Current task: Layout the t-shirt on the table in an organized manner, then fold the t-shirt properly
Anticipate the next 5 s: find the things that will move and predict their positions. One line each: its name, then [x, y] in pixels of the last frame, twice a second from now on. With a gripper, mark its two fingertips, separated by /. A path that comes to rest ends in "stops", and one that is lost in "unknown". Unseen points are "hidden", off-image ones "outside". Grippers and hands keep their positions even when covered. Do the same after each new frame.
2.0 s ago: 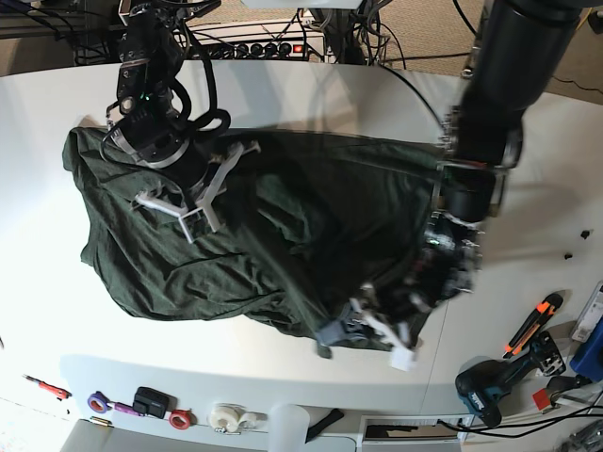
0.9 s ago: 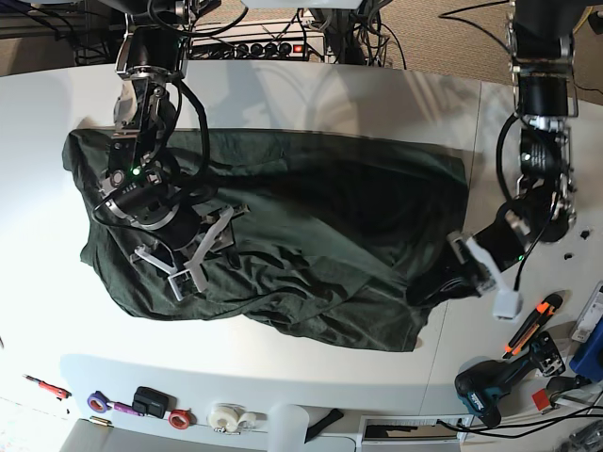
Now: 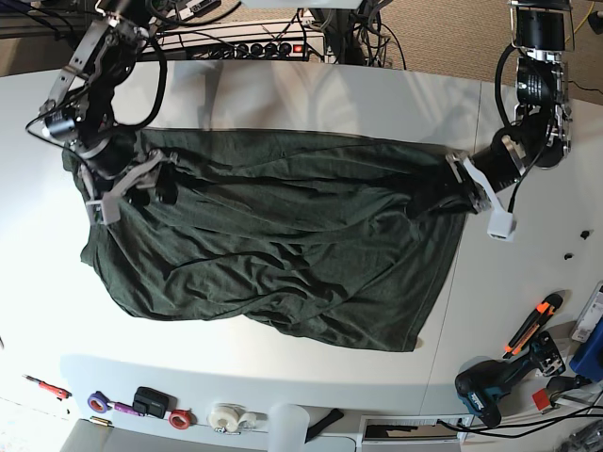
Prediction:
robot's left gripper: [416, 222]/[415, 222] [441, 220]/[430, 214] [571, 257]/[560, 255] [578, 254]/[567, 252] [578, 254]/[567, 252] [564, 205]/[551, 204] [488, 175]/[475, 171] [416, 186]/[400, 174] [432, 202]/[413, 193] [429, 206]/[412, 199] [420, 214]/[419, 213]
robot's right gripper: [178, 193]/[154, 196] [179, 175]/[156, 178] [118, 168]/[99, 165] [55, 119]/[45, 107] [83, 149]/[78, 135] [110, 146]/[109, 145] stops

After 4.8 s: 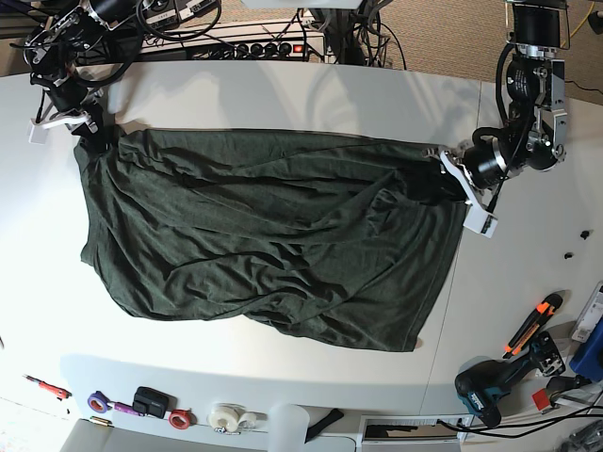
dark green t-shirt: [273, 234] [273, 234] [273, 234] [273, 234] [273, 234] [273, 234] [273, 234] [274, 233] [279, 218] [284, 197] [284, 194]
robot's left gripper: [423, 204]/[414, 201] [426, 234]/[426, 233] [431, 210]/[431, 209] [454, 227]/[453, 226] [452, 192]/[436, 184] [491, 205]/[473, 203] [456, 181]/[441, 181] [443, 194]/[441, 194] [471, 176]/[470, 176] [500, 139]/[499, 139] [490, 94]/[489, 94]
robot's right gripper: [113, 146]/[112, 145] [113, 146]/[112, 145] [113, 146]/[112, 145] [113, 146]/[112, 145] [113, 146]/[112, 145] [113, 145]/[113, 144] [113, 145]/[113, 144] [114, 144]/[114, 143] [116, 120]/[115, 120] [93, 103]/[93, 102] [92, 96]/[92, 95]

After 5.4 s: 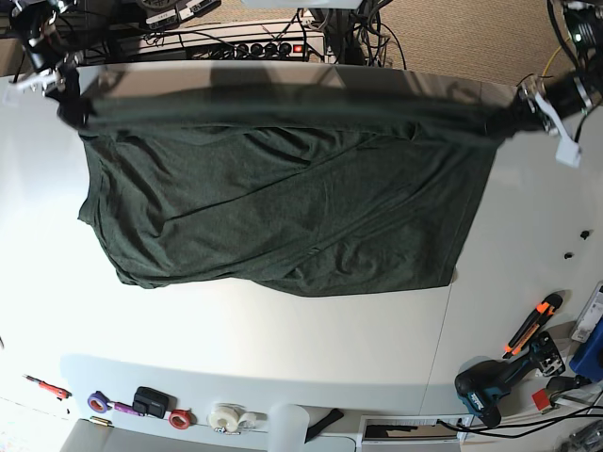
dark green t-shirt: [284, 192] [283, 202] stops
robot's left gripper: [495, 136]/[495, 136] [507, 189]/[506, 189] [507, 183]/[506, 183] [506, 183]/[505, 182] [492, 185]/[491, 185] [474, 190]/[473, 190] [484, 190]/[468, 188] [526, 212]/[511, 212] stops
robot's right gripper: [87, 118]/[87, 117] [114, 147]/[113, 147] [116, 149]/[115, 148] [112, 148]/[111, 147] [108, 148]/[108, 147] [108, 146]/[108, 146] [112, 154]/[105, 147] [92, 164]/[81, 159] [52, 141]/[43, 127] [68, 145]/[67, 130] [103, 169]/[97, 156]

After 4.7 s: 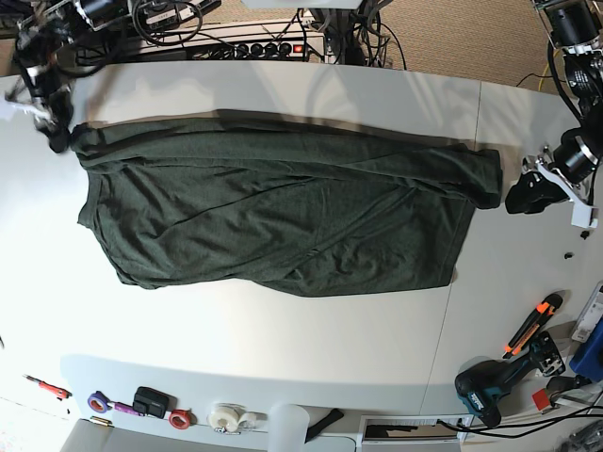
dark green t-shirt: [279, 203] [281, 203] [282, 202] [283, 200] [283, 197] [283, 190] [282, 176] [280, 161] [279, 155] stops
robot's left gripper: [528, 214]/[514, 214] [529, 212]/[514, 213] [522, 191]/[504, 193] [489, 178]/[470, 181] [483, 175]/[481, 175] [493, 151]/[491, 151] [484, 114]/[482, 114] [506, 116]/[505, 116] [510, 118]/[502, 118] [513, 121]/[503, 121] [513, 125]/[503, 125]
robot's right gripper: [76, 152]/[73, 138] [105, 170]/[99, 157] [106, 157]/[105, 156] [106, 157]/[105, 155] [103, 153]/[102, 151] [91, 128]/[90, 127] [92, 111]/[91, 109] [85, 105]/[84, 104] [87, 113]/[83, 109] [84, 127]/[77, 121] [58, 133]/[52, 127]

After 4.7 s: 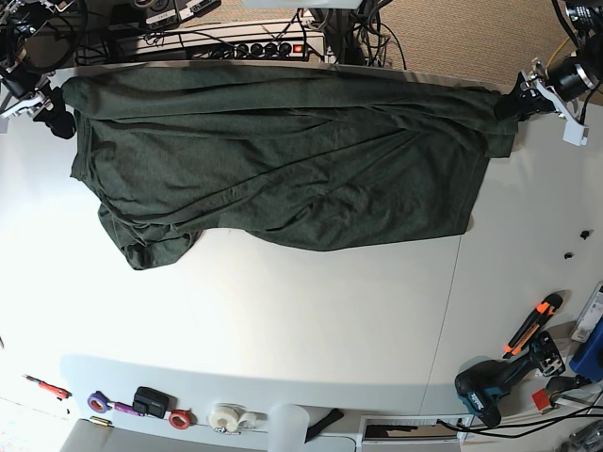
robot's left gripper: [513, 121]/[502, 121] [514, 138]/[504, 138] [528, 184]/[516, 183] [540, 230]/[527, 230] [540, 229]/[527, 230] [533, 228]/[521, 228] stops
robot's right gripper: [77, 129]/[70, 123] [24, 138]/[20, 131] [18, 145]/[14, 138] [22, 217]/[14, 208] [124, 252]/[103, 249] [125, 247]/[125, 246] [135, 247]/[115, 243] [137, 238]/[118, 233] [150, 239]/[131, 236] [144, 232]/[141, 232] [137, 291]/[135, 291]

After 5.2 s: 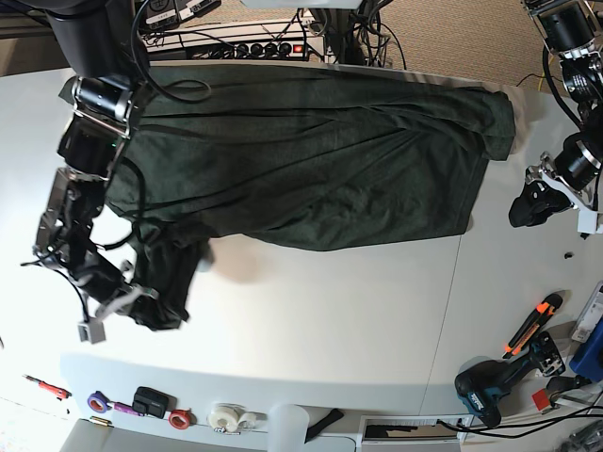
dark green t-shirt: [278, 161] [282, 166] [283, 166] [282, 166] [282, 166] [278, 166] [274, 165] [265, 160] stops
robot's left gripper: [531, 226]/[518, 226] [531, 226]/[518, 226] [531, 226]/[518, 227] [532, 243]/[520, 244] [457, 253]/[446, 249] [370, 289]/[356, 282] [293, 294]/[280, 290] [273, 291]/[256, 286] [254, 266]/[237, 259] [241, 257]/[224, 248] [228, 256]/[212, 244]
robot's right gripper: [159, 313]/[157, 313] [197, 356]/[195, 356] [182, 334]/[165, 330] [157, 240]/[156, 239] [150, 230]/[150, 230] [126, 183]/[126, 183] [119, 157]/[118, 157] [91, 132]/[91, 132] [86, 130]/[86, 130] stops

